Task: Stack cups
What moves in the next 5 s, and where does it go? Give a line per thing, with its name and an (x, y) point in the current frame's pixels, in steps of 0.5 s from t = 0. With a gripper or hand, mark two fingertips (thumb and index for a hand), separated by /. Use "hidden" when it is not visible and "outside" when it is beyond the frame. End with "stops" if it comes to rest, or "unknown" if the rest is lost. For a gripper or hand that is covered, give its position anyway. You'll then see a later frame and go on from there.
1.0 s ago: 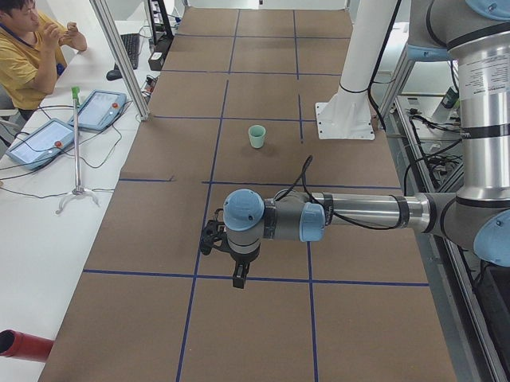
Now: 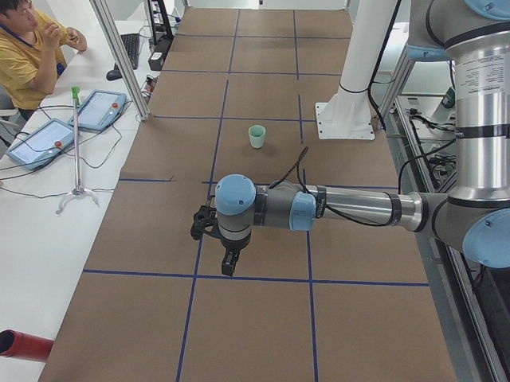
light green cup: hidden (252, 212) (252, 212) (252, 212) (247, 200) (243, 188) (241, 162) (243, 126) (248, 126) (253, 130) (257, 134)
black robot gripper: (226, 275)/(229, 272) (230, 245)/(233, 242) (239, 235)/(241, 230) (248, 226)/(249, 220) (246, 212)/(249, 208) (245, 198)/(248, 196) (245, 170)/(250, 168) (248, 129)/(254, 126) (253, 127)/(259, 123) (258, 129)/(264, 124) (261, 132)/(265, 127)
human hand on the left: (61, 32)/(56, 25) (60, 32)/(54, 25) (55, 30)/(54, 25) (49, 28)/(54, 25) (53, 28)/(59, 26) (56, 28)/(63, 27) (55, 27)/(63, 27) (50, 25)/(59, 25) (43, 25)/(52, 24) (36, 26)/(43, 24) (30, 26)/(36, 23)
human hand on the right: (68, 36)/(68, 30) (63, 34)/(62, 30) (67, 35)/(66, 31) (72, 37)/(71, 33) (67, 35)/(66, 31) (63, 33)/(62, 29) (60, 31)/(58, 27) (58, 30)/(55, 25) (54, 28)/(51, 24) (51, 27)/(47, 23) (48, 27)/(43, 23)

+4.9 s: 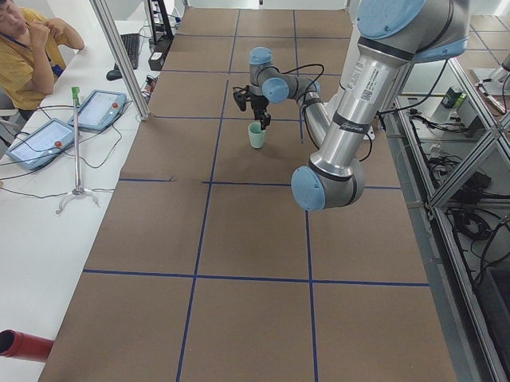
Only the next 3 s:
black robot gripper: (263, 130)/(268, 125) (251, 141)/(255, 137) (246, 189)/(249, 186) (241, 241)/(245, 238) (238, 283)/(241, 281) stops
human hand on the right: (48, 26)/(43, 22) (49, 29)/(44, 26) (48, 31)/(44, 27) (47, 32)/(42, 27) (47, 33)/(42, 28) (52, 36)/(48, 31) (57, 38)/(53, 34)

